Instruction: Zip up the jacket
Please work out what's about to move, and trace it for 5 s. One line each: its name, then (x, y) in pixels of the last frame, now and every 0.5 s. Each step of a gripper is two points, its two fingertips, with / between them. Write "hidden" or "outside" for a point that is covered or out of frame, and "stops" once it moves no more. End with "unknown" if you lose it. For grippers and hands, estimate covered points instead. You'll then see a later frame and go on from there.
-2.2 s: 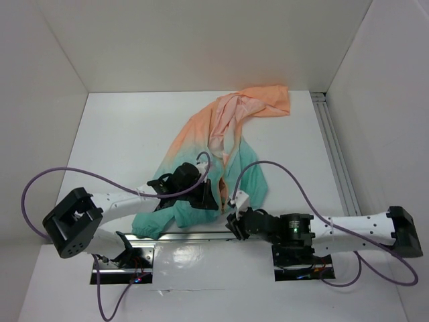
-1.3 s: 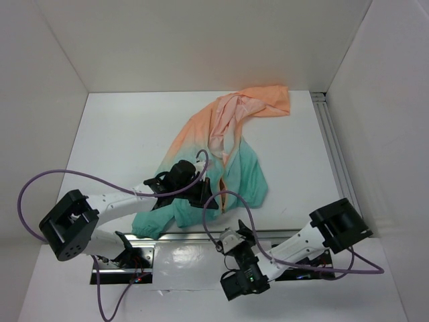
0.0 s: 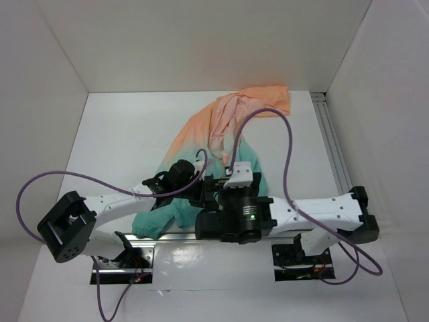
robot's left gripper: (218, 206)/(218, 206) (218, 206)/(218, 206) (218, 206)/(218, 206) (218, 206)/(218, 206) (217, 206)/(217, 206) (214, 206)/(214, 206) (193, 190)/(193, 190) (190, 184)/(190, 184) stops
robot's right gripper: (214, 173)/(243, 171) (203, 159)/(235, 159) (210, 151)/(233, 163) (256, 159)/(267, 172) (241, 169)/(261, 176) (225, 197)/(251, 193) (221, 212)/(246, 206) (223, 205)/(245, 202) (223, 199)/(246, 198) (248, 186)/(272, 189) (279, 173)/(299, 186)

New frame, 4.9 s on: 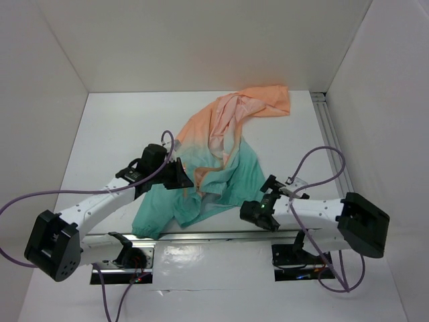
robot's right gripper: (276, 177)/(297, 189) (269, 161)/(288, 174) (268, 118)/(282, 140) (256, 102)/(267, 126) (250, 93)/(258, 119) (254, 96)/(260, 122) (225, 89)/(253, 107) (244, 131)/(264, 124) (276, 149)/(286, 135) (281, 148)/(296, 137) (287, 138)/(308, 138)

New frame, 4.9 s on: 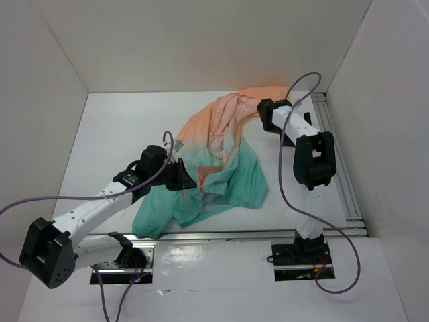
robot's left gripper: (196, 184)/(196, 184) (197, 184)/(197, 184) (196, 185)/(196, 185) (197, 185)/(197, 185) (197, 186)/(197, 186) (198, 189)/(198, 189) (198, 191)/(198, 191) (200, 196)/(200, 196) (200, 194)/(200, 194) (200, 192)/(200, 192) (200, 190)/(200, 190)
robot's right gripper: (298, 145)/(316, 141) (257, 104)/(279, 106) (229, 158)/(244, 155) (203, 195)/(216, 189) (204, 192)/(212, 190) (209, 201)/(216, 193) (209, 195)/(220, 186) (214, 186)/(225, 184) (237, 183)/(255, 186) (243, 160)/(263, 162) (228, 141)/(242, 142)

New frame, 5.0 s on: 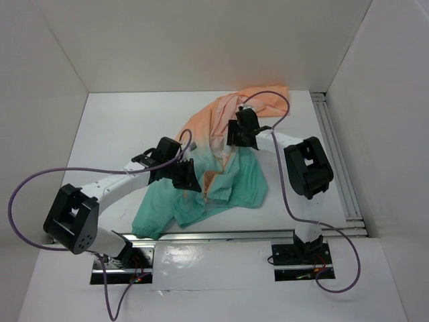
orange and teal jacket: (212, 163) (218, 164) (230, 164) (228, 160) (224, 149) stops
robot's left gripper: (200, 190)/(200, 190) (208, 182)/(208, 182) (230, 175)/(230, 175) (229, 160)/(229, 160) (223, 139)/(223, 139) (215, 161)/(215, 161) (212, 180)/(212, 180) stops
robot's right gripper: (228, 142)/(241, 142) (250, 151)/(250, 151) (268, 163)/(268, 163) (260, 159)/(260, 159) (246, 138)/(251, 140) (248, 121)/(264, 125) (225, 180)/(235, 177) (220, 192)/(228, 189) (220, 187)/(224, 185) (217, 193)/(226, 184) (218, 198)/(226, 188)

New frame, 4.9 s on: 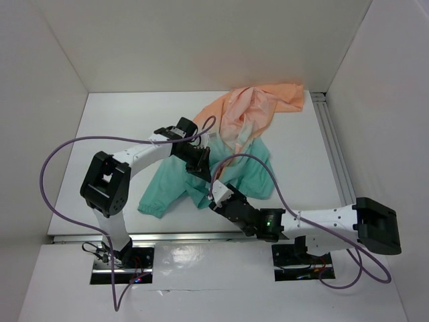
robot's left gripper: (211, 181)/(211, 181) (210, 185)/(210, 185) (212, 182)/(212, 182) (212, 181)/(212, 181) (212, 181)/(212, 181) (212, 181)/(212, 181) (212, 181)/(212, 181) (212, 181)/(212, 181) (210, 181)/(211, 181) (203, 181)/(211, 176) (199, 193)/(207, 186)
robot's right gripper: (218, 198)/(226, 189) (218, 198)/(226, 189) (215, 197)/(223, 188) (217, 194)/(224, 184) (216, 192)/(222, 184) (217, 185)/(219, 183) (218, 184)/(218, 184) (217, 179)/(217, 179) (215, 180)/(215, 180) stops

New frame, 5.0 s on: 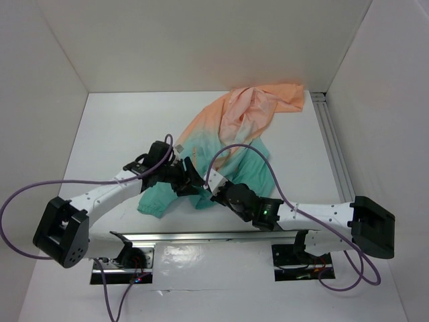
orange and teal jacket: (223, 148) (223, 148) (223, 148) (223, 148) (223, 148) (223, 148) (223, 149) (222, 152) (218, 150) (202, 134) (199, 135)
robot's left gripper: (199, 193)/(207, 186) (205, 187)/(213, 181) (209, 188)/(214, 185) (212, 186)/(214, 185) (213, 187)/(214, 186) (214, 186)/(215, 185) (215, 187)/(216, 186) (205, 196)/(206, 195) (165, 144)/(166, 143) (115, 98)/(116, 96) (126, 112)/(127, 111)
robot's right gripper: (214, 182)/(214, 182) (215, 181)/(215, 181) (215, 182)/(215, 182) (214, 182)/(214, 182) (214, 182)/(214, 182) (214, 174)/(214, 174) (214, 164)/(214, 164) (234, 127)/(234, 127) (265, 115)/(265, 115) (289, 102)/(289, 102) (305, 106)/(305, 106)

